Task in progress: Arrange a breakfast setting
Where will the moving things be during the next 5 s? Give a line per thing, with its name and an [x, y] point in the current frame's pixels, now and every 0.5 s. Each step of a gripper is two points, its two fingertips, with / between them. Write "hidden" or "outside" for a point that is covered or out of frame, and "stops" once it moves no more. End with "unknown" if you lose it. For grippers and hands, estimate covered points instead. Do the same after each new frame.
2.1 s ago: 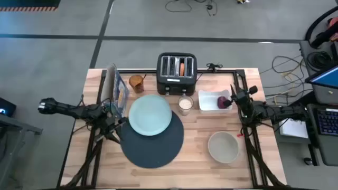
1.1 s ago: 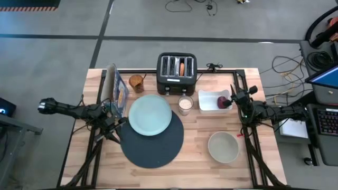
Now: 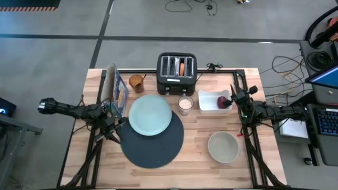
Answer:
robot's left gripper: [123, 142]/[121, 144] [123, 142]/[121, 144] [123, 142]/[121, 144] [123, 142]/[121, 144] [126, 138]/[123, 140] [121, 129]/[119, 131] [110, 123]/[108, 126] [108, 122]/[106, 124] [129, 110]/[127, 113] [134, 90]/[135, 93] [136, 84]/[137, 87]
robot's right gripper: [229, 85]/[231, 84] [229, 85]/[231, 84] [229, 85]/[231, 84] [229, 85]/[231, 84] [229, 85]/[231, 84] [229, 85]/[231, 84] [229, 85]/[231, 84] [230, 84]/[231, 83] [224, 83]/[225, 82] [221, 79]/[223, 78] [219, 77]/[221, 76]

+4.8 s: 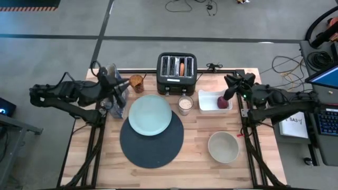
robot's left gripper: [130, 79]/[132, 82] [140, 92]/[141, 94] [142, 103]/[142, 106] [141, 96]/[141, 98] [143, 97]/[143, 99] [143, 97]/[144, 100] [143, 97]/[144, 100] [145, 97]/[145, 100] [148, 101]/[149, 104] [137, 109]/[138, 111] [120, 137]/[120, 138]
robot's right gripper: [219, 79]/[220, 78] [218, 78]/[220, 76] [210, 81]/[212, 80] [206, 91]/[207, 90] [214, 109]/[215, 107] [213, 110]/[214, 108] [209, 119]/[210, 117] [212, 119]/[213, 117] [205, 121]/[205, 118] [203, 118]/[204, 116] [198, 120]/[199, 118]

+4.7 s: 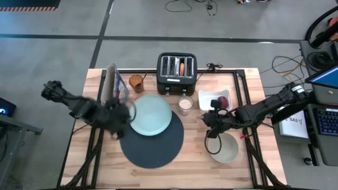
robot's left gripper: [131, 120]/[132, 121] [112, 145]/[112, 146] [113, 138]/[114, 139] [119, 127]/[121, 128] [118, 121]/[125, 124] [112, 118]/[121, 121] [111, 119]/[120, 123] [110, 117]/[123, 120] [114, 113]/[126, 117] [116, 108]/[128, 111] [118, 105]/[128, 107]
robot's right gripper: [201, 118]/[201, 116] [196, 119]/[196, 117] [193, 117]/[194, 115] [193, 116]/[193, 113] stops

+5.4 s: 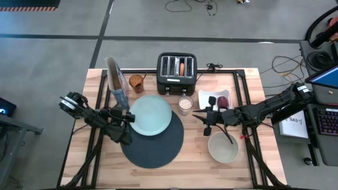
robot's left gripper: [119, 104]/[128, 106] [120, 105]/[128, 107] [122, 103]/[133, 103] [122, 105]/[133, 108] [120, 102]/[130, 104] [116, 103]/[126, 107] [114, 106]/[124, 112] [118, 104]/[127, 108] [121, 105]/[129, 110] [120, 108]/[131, 113] [117, 104]/[130, 108]
robot's right gripper: [192, 114]/[192, 112] [192, 114]/[192, 112] [192, 114]/[193, 112] [185, 105]/[185, 104] [159, 87]/[159, 87] [136, 83]/[136, 83] [124, 93]/[124, 93] [132, 91]/[132, 91] [155, 93]/[155, 93] [177, 94]/[177, 94] [182, 93]/[182, 93]

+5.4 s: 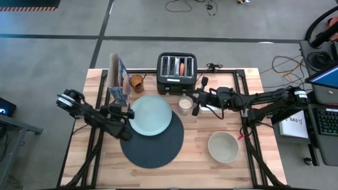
blue cereal box: [119, 82] [119, 81] [119, 81] [118, 81] [118, 81] [118, 80] [117, 79] [116, 75] [118, 72] [121, 71] [131, 72]
robot's left gripper: [116, 101]/[130, 103] [114, 100]/[128, 101] [116, 98]/[129, 99] [116, 97]/[127, 97] [118, 97]/[126, 97] [119, 97]/[127, 97] [118, 97]/[126, 97] [115, 94]/[123, 94] [117, 90]/[126, 92] [117, 89]/[126, 91] [119, 87]/[128, 91]

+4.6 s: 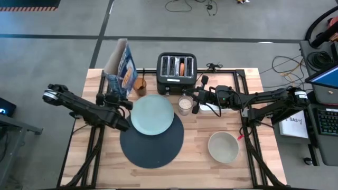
blue cereal box: [121, 71] [134, 73] [156, 87] [181, 118] [194, 136] [198, 141] [202, 144] [199, 142] [198, 144] [197, 146] [198, 147]
robot's left gripper: [117, 89]/[126, 91] [121, 87]/[130, 92] [135, 95]/[142, 103] [156, 118]/[159, 129] [166, 134]/[167, 146] [171, 138]/[172, 149] [176, 142]/[176, 153] [176, 142]/[178, 152] [179, 142]/[182, 151] [178, 146]/[182, 154] [182, 146]/[186, 153]
robot's right gripper: [183, 89]/[183, 89] [185, 93]/[185, 93] [206, 111]/[206, 111] [218, 136]/[218, 136] [237, 158]/[237, 158] [241, 165]/[241, 165] [242, 163]/[242, 163] [242, 160]/[242, 160] [241, 158]/[241, 157] stops

